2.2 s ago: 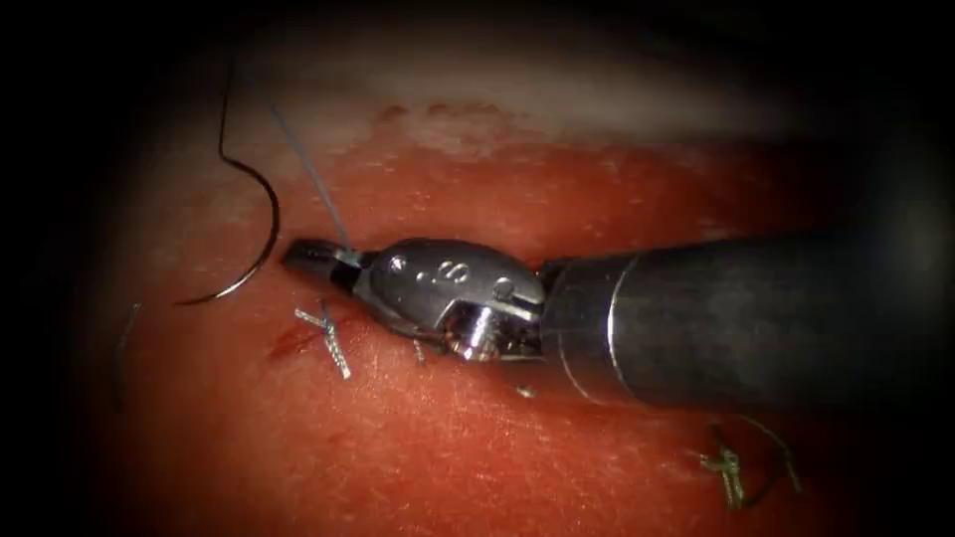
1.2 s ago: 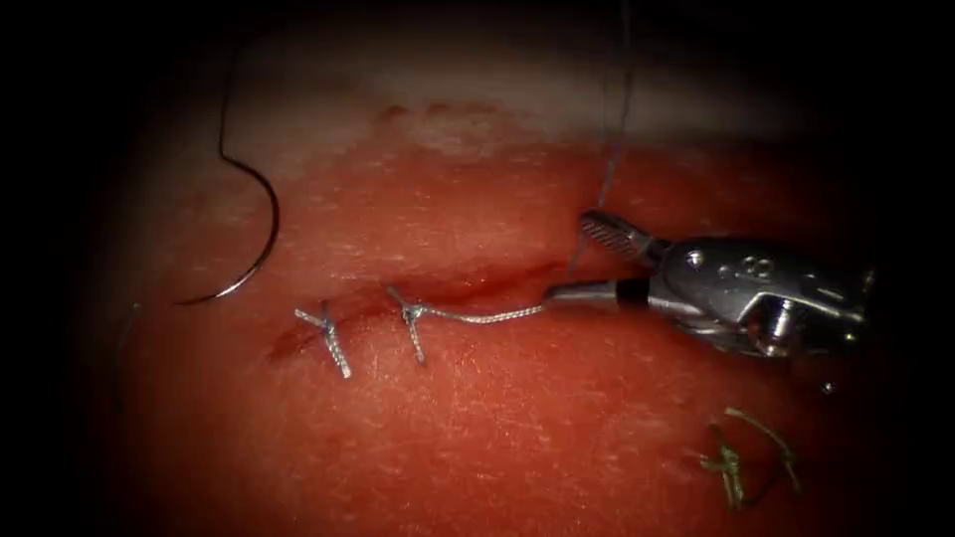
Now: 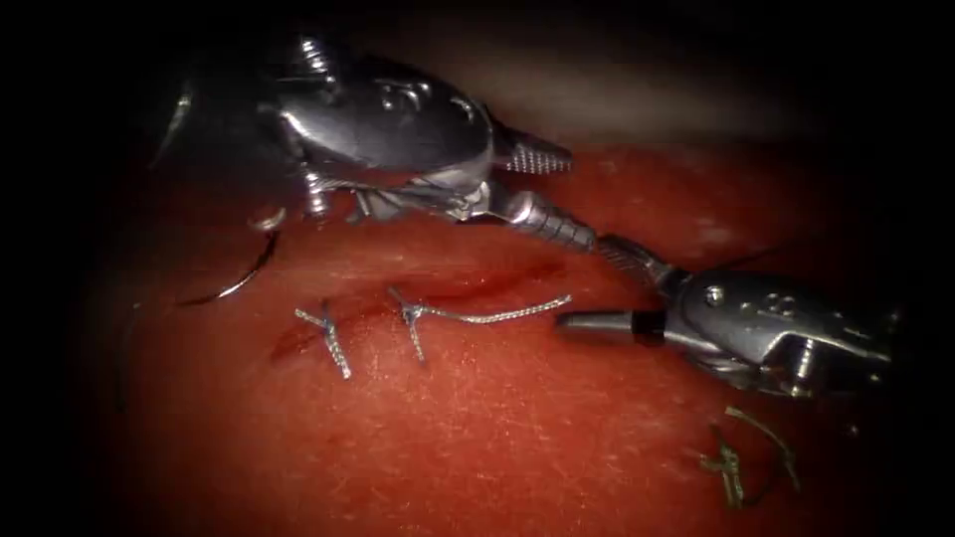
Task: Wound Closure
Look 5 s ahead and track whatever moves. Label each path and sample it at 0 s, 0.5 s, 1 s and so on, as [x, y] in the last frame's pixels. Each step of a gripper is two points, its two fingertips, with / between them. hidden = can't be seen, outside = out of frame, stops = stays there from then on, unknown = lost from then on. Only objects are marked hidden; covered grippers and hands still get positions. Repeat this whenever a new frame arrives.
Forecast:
short blue suture tail: [507, 315] [506, 312] [505, 309] [504, 306] [461, 255] [438, 231] [437, 222] [437, 222] [431, 218] [378, 213] [380, 215]
left gripper: [570, 160]/[594, 243] [566, 207]/[580, 268] [561, 254]/[567, 292] [557, 301]/[554, 316] [515, 238]/[511, 249] [483, 212]/[478, 222] [479, 215]/[473, 227] [482, 215]/[476, 228] [476, 215]/[470, 227] [416, 198]/[412, 210] [421, 199]/[416, 212]
right gripper: [597, 242]/[557, 321] [618, 245]/[578, 324] [640, 249]/[599, 327] [661, 252]/[621, 330] [581, 242]/[534, 328] [461, 231]/[403, 307] [403, 203]/[346, 272] [370, 200]/[313, 264] [348, 230]/[339, 245] [449, 224]/[395, 297] [375, 207]/[322, 279]

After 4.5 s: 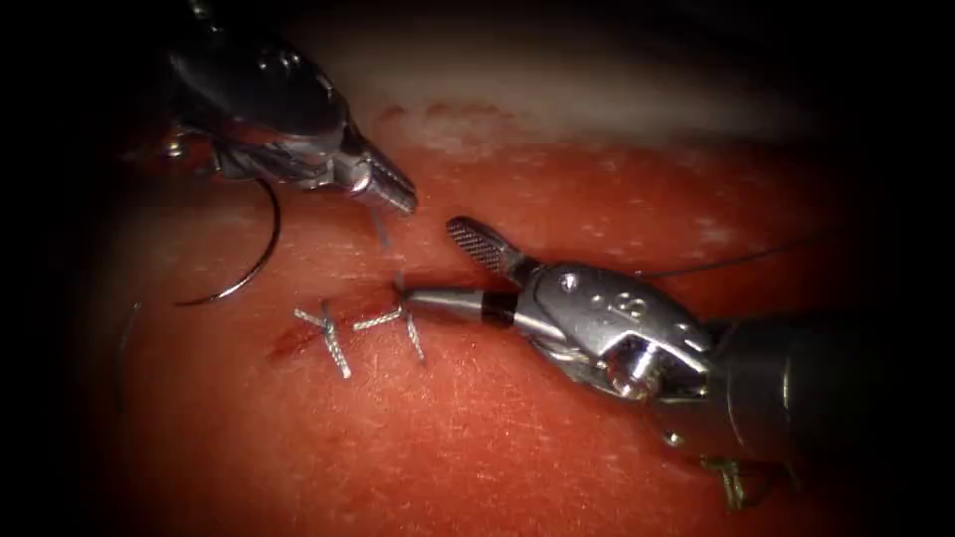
curved suture needle: [251, 234] [251, 234] [251, 234] [251, 234] [251, 234] [251, 234] [251, 234] [251, 234] [251, 234] [258, 219] [335, 183]
long blue suture thread: [500, 67] [500, 67] [500, 67] [500, 67] [500, 67] [500, 67] [500, 67] [500, 67] [500, 67] [500, 65] [541, 72]
short blue suture tail: [378, 213] [380, 215] hidden hidden hidden [200, 236] stops
left gripper: [416, 198]/[412, 210] [421, 199]/[416, 212] outside outside outside outside [224, 295]/[236, 361] [228, 280]/[240, 339] [233, 270]/[244, 322] [246, 279]/[254, 313] [317, 262]/[322, 280]
right gripper: [449, 224]/[395, 297] [375, 207]/[322, 279] [396, 201]/[344, 275] [482, 202]/[431, 281] [551, 203]/[500, 287] [553, 205]/[504, 288] [562, 203]/[512, 284] [557, 204]/[507, 285] [546, 207]/[497, 287] [549, 208]/[498, 288] [580, 182]/[540, 256]

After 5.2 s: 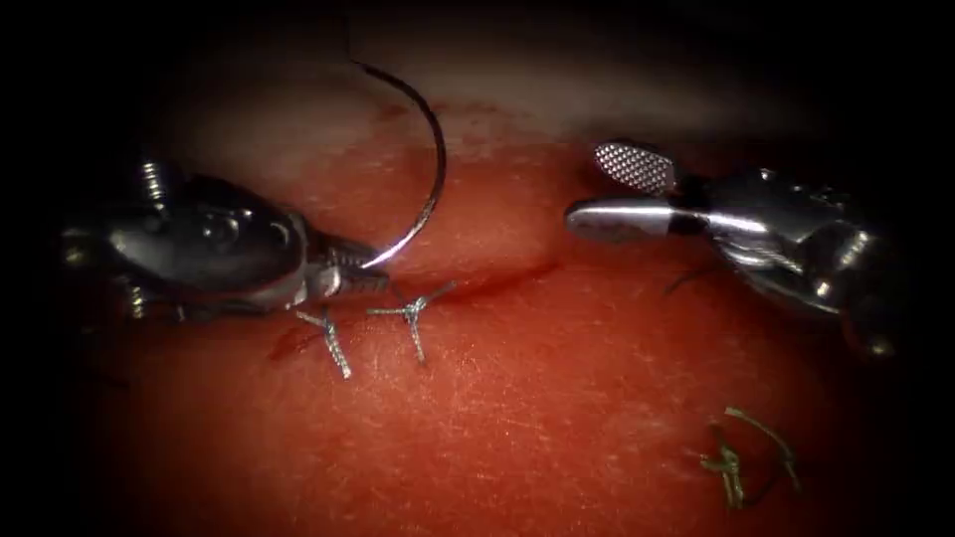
curved suture needle: [410, 167] [475, 224] [490, 230] [498, 228] [508, 229] [532, 258] [527, 270] [515, 256] [502, 273] [489, 288] [487, 285]
long blue suture thread: [589, 82] [635, 108] [649, 114] [657, 117] [666, 120] [697, 138] [740, 189] [761, 232] [757, 244] stops
left gripper: [382, 258]/[388, 280] [418, 312]/[416, 337] [418, 299]/[417, 335] [413, 276]/[414, 324] [407, 255]/[411, 316] [379, 252]/[401, 353] [427, 206]/[461, 277] [478, 232]/[508, 291] [501, 269]/[511, 300] [519, 293]/[514, 304] [512, 304]/[507, 313]
right gripper: [597, 152]/[567, 218] [567, 143]/[558, 194] [545, 146]/[539, 186] [524, 152]/[519, 180] [507, 157]/[503, 176] [544, 165]/[542, 191] [558, 182]/[561, 215] [560, 186]/[563, 221] [544, 207]/[547, 242] [529, 228]/[533, 266] [524, 223]/[529, 270]

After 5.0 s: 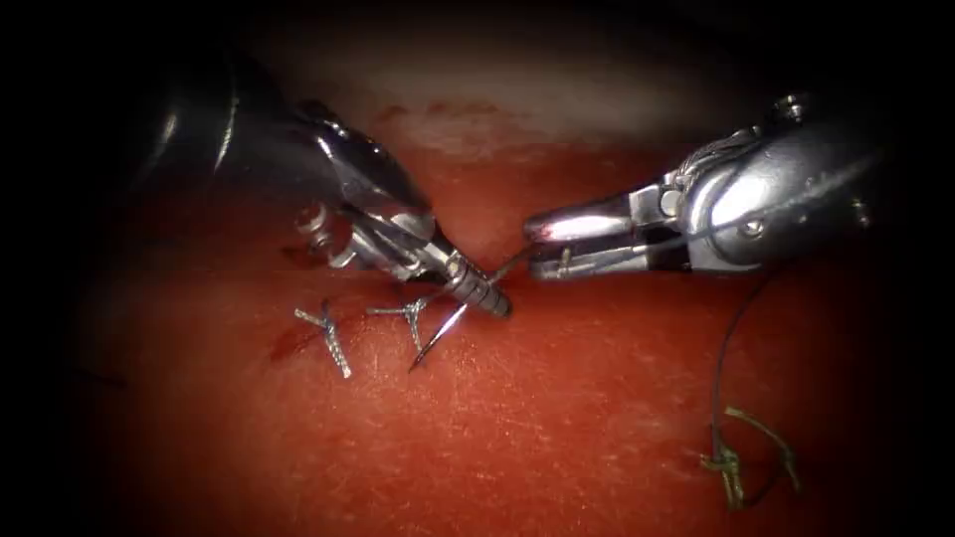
curved suture needle: [486, 288] [495, 249] [488, 260] [506, 249] [524, 238] [532, 223] [499, 192] [469, 178] [463, 188] [458, 213] [463, 231]
long blue suture thread: [754, 257] [716, 149] [694, 134] [699, 129] [705, 124] [707, 118] [699, 114] [686, 112] [671, 119] [649, 134] [649, 134]
left gripper: [512, 306]/[507, 315] [509, 276]/[504, 283] [507, 291]/[503, 300] [479, 298]/[485, 328] [451, 306]/[468, 356] [437, 316]/[462, 381] [482, 339]/[503, 392] [506, 355]/[527, 400] [498, 354]/[518, 397] [491, 349]/[509, 395] [489, 348]/[507, 394]
right gripper: [525, 228]/[530, 268] [513, 149]/[515, 298] [519, 103]/[497, 236] [513, 110]/[497, 207] [506, 118]/[498, 179] [496, 121]/[493, 153] [472, 106]/[468, 137] [446, 103]/[440, 131] [440, 121]/[433, 146] [440, 149]/[433, 176] [443, 167]/[436, 194]

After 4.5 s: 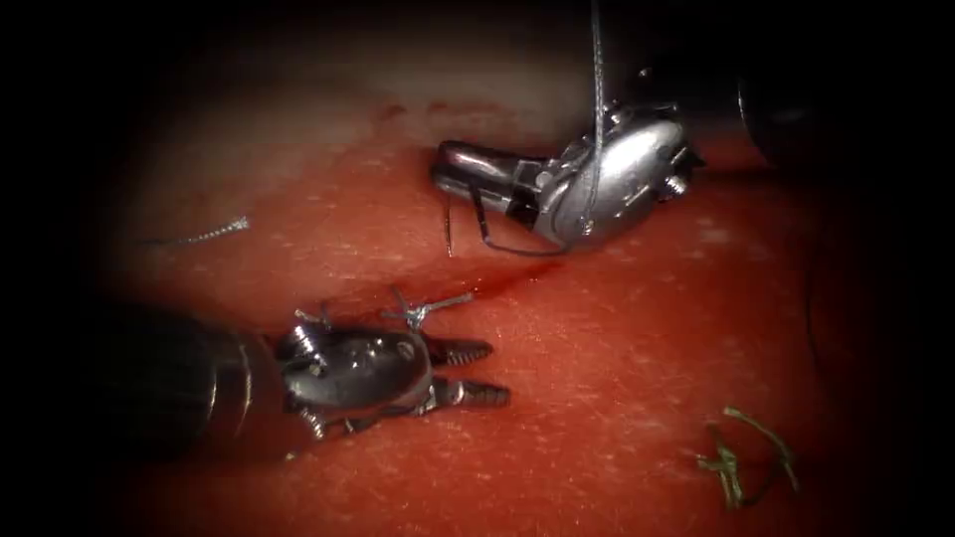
curved suture needle: [458, 213] [463, 231] [467, 249] [466, 251] [456, 232] [448, 223] [463, 281] [475, 318] [471, 296] [466, 285] [483, 302]
long blue suture thread: [649, 134] [649, 134] [649, 134] [644, 127] [629, 110] [602, 99] [588, 105] [580, 110] [576, 106] [548, 100] [521, 107]
left gripper: [491, 349]/[509, 395] [489, 348]/[507, 394] [488, 347]/[505, 393] [484, 348]/[502, 393] [480, 352]/[497, 396] [480, 353]/[497, 397] [471, 354]/[490, 397] [475, 345]/[492, 393] [501, 322]/[509, 384] [503, 311]/[509, 352] [526, 327]/[537, 346]
right gripper: [440, 149]/[433, 176] [443, 167]/[436, 194] [446, 185]/[440, 212] [441, 184]/[436, 211] [423, 157]/[421, 183] [404, 137]/[400, 157] [422, 205]/[418, 226] [456, 252]/[452, 283] [498, 234]/[496, 285] [512, 231]/[512, 290] [515, 238]/[516, 295]

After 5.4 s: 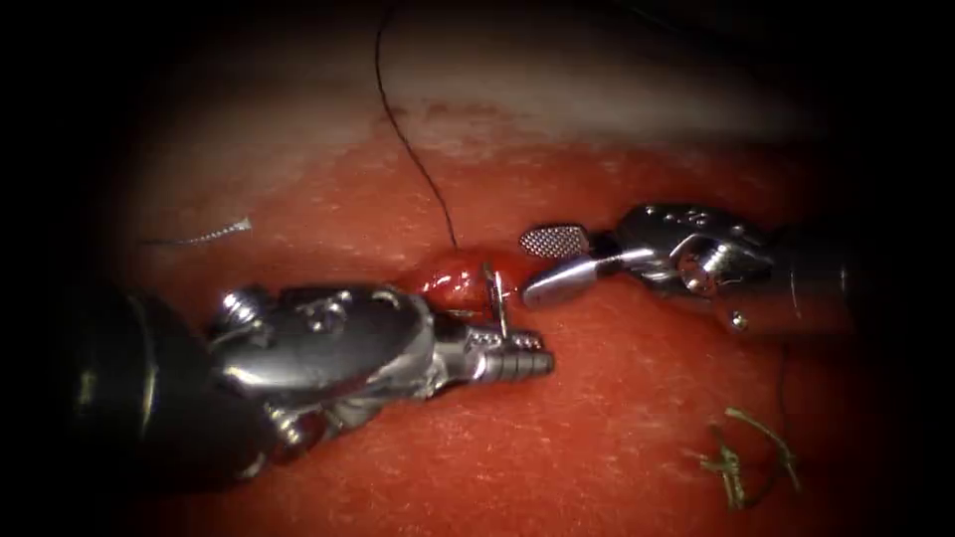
curved suture needle: [491, 303] [455, 103] [472, 150] [488, 198] [498, 239] [519, 249] [537, 280] [548, 283] [540, 283] [530, 288] [516, 254]
long blue suture thread: [515, 119] [500, 119] [505, 125] [511, 130] [515, 134] [519, 134] [519, 142] [523, 144] [522, 142] [510, 157] [495, 161]
left gripper: [543, 342]/[554, 362] [507, 188]/[512, 227] [520, 237]/[522, 273] [533, 286]/[533, 318] [543, 331]/[542, 361] [549, 276]/[561, 382] [472, 359]/[469, 459] [490, 334]/[488, 379] [477, 312]/[475, 321] [463, 306]/[458, 316] [449, 319]/[443, 330]
right gripper: [521, 240]/[522, 298] [531, 243]/[536, 298] [514, 231]/[515, 270] [497, 219]/[495, 241] [480, 213]/[476, 222] [503, 213]/[500, 224] [512, 213]/[516, 236] [524, 205]/[528, 227] [519, 200]/[524, 224] [509, 203]/[512, 228] [504, 172]/[504, 195]

